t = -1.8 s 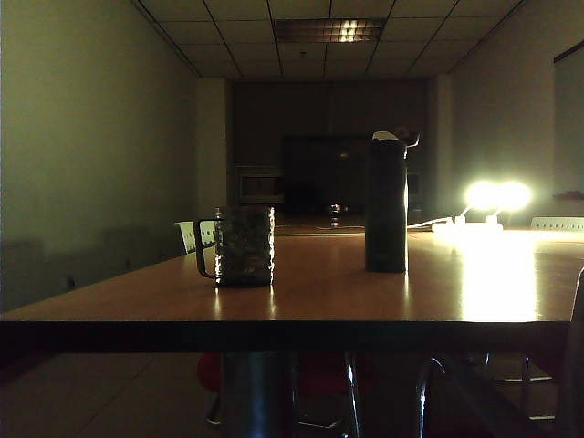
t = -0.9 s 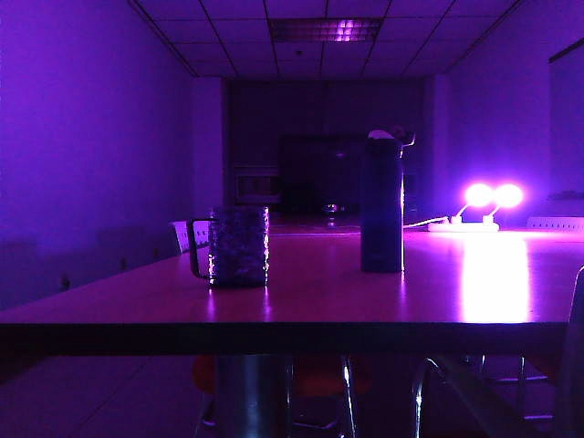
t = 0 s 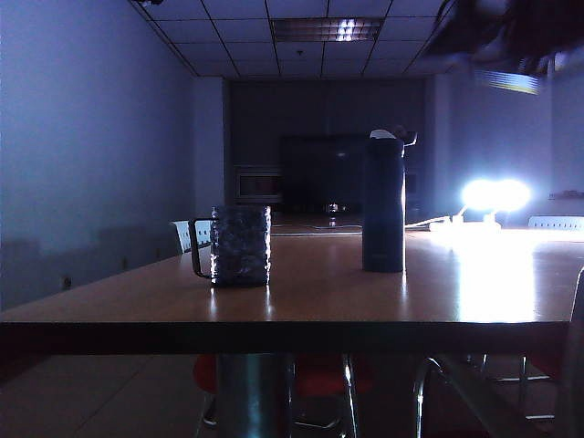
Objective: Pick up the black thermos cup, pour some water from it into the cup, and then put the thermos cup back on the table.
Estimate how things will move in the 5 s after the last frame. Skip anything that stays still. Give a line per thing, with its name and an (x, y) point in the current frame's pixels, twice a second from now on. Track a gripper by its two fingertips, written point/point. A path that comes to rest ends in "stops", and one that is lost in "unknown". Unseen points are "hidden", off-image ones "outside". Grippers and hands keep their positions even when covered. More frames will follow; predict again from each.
black thermos cup: (384, 203) (384, 202) (385, 202) (385, 202) (385, 202) (384, 202) (384, 202) (383, 201) (379, 183) (344, 175) (321, 181)
robot's left gripper: (161, 1)/(161, 1) outside outside outside outside outside outside outside (163, 14)/(163, 14) outside (152, 12)/(152, 12)
robot's right gripper: (426, 52)/(467, 68) (383, 128)/(419, 143) (426, 149)/(459, 161) (411, 144)/(436, 156) (379, 172)/(406, 179) (363, 186)/(391, 190) (357, 202)/(385, 206) (362, 206)/(384, 211) (359, 186)/(380, 192) (319, 182)/(344, 180) (292, 192)/(317, 183)

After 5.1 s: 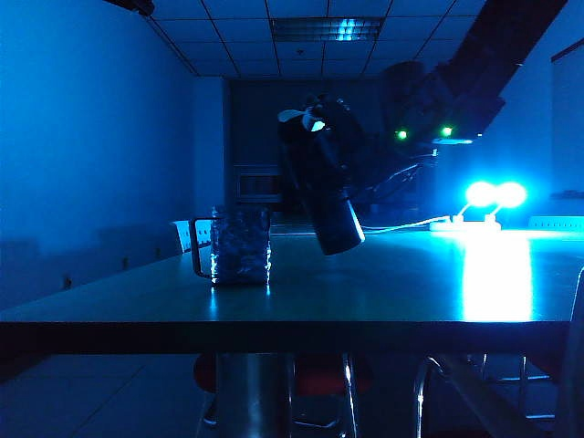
black thermos cup: (319, 182) (316, 184) (318, 189) (317, 188) (309, 191) (311, 193) (310, 193) (306, 193) (305, 193) (304, 193) (302, 187)
robot's left gripper: (152, 12)/(152, 12) (153, 10)/(153, 10) (153, 10)/(153, 10) (154, 8)/(154, 8) (154, 8)/(154, 8) (156, 7)/(156, 7) (153, 13)/(153, 13) (153, 13)/(153, 13) (153, 13)/(153, 13) (148, 24)/(148, 24) (146, 26)/(146, 26)
robot's right gripper: (295, 192)/(320, 183) (294, 197)/(320, 187) (296, 203)/(320, 192) (296, 205)/(316, 188) (294, 211)/(309, 186) (300, 214)/(308, 184) (301, 215)/(308, 184) (298, 215)/(302, 182) (304, 216)/(303, 182) (305, 212)/(302, 176) (305, 204)/(300, 167)

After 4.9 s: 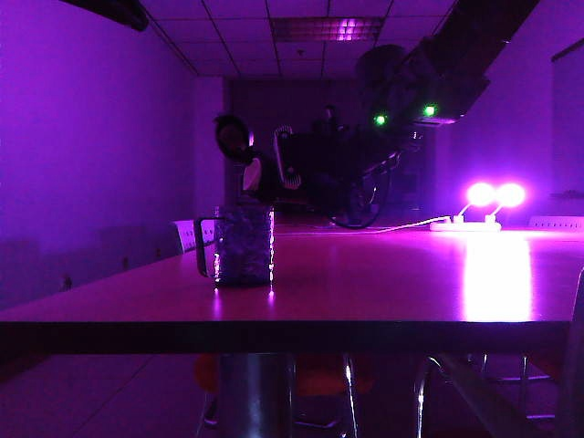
black thermos cup: (302, 187) (301, 186) (301, 183) (301, 181) (301, 180) (300, 180) (300, 180) (300, 181) (300, 183) (302, 174) (314, 159)
robot's right gripper: (304, 204)/(300, 168) (305, 204)/(299, 167) (305, 201)/(299, 165) (305, 198)/(299, 161) (305, 198)/(298, 161) (305, 197)/(298, 161) (305, 198)/(298, 161) (305, 198)/(299, 161) (302, 200)/(301, 165) (286, 194)/(302, 169) (290, 167)/(318, 161)

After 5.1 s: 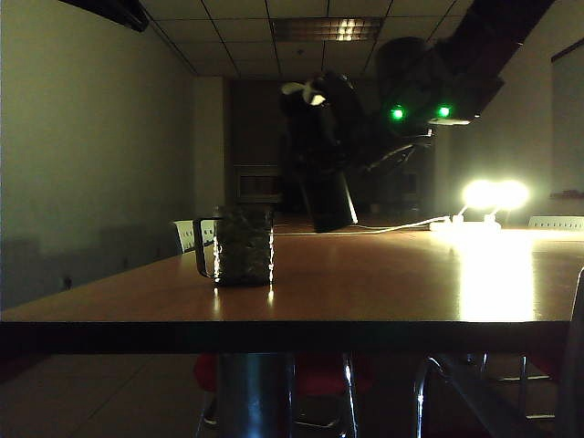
black thermos cup: (316, 158) (316, 156) (346, 153) (379, 158) (390, 176) (383, 192) (380, 202) stops
robot's left gripper: (146, 27)/(146, 27) (146, 27)/(146, 27) (162, 2)/(162, 2) outside outside outside outside outside outside outside outside
robot's right gripper: (291, 168)/(319, 163) (287, 165)/(315, 161) (322, 164)/(351, 164) (366, 155)/(392, 157) (368, 179)/(393, 180) (359, 196)/(384, 200) (356, 206)/(381, 209) (352, 188)/(384, 193) (379, 169)/(410, 183) (410, 100)/(412, 101) outside

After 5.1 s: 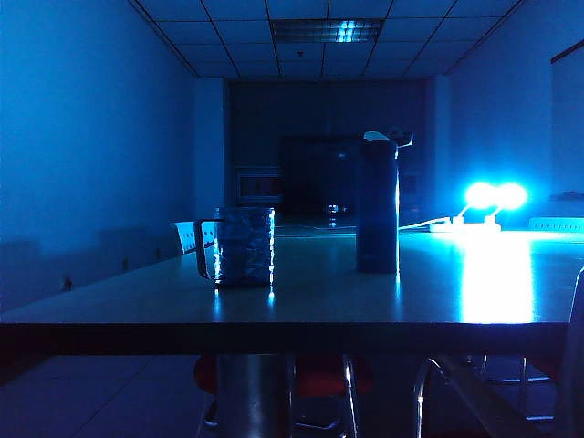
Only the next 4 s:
robot's left gripper: outside outside (63, 33)/(63, 33) (40, 88)/(40, 88) outside outside stops

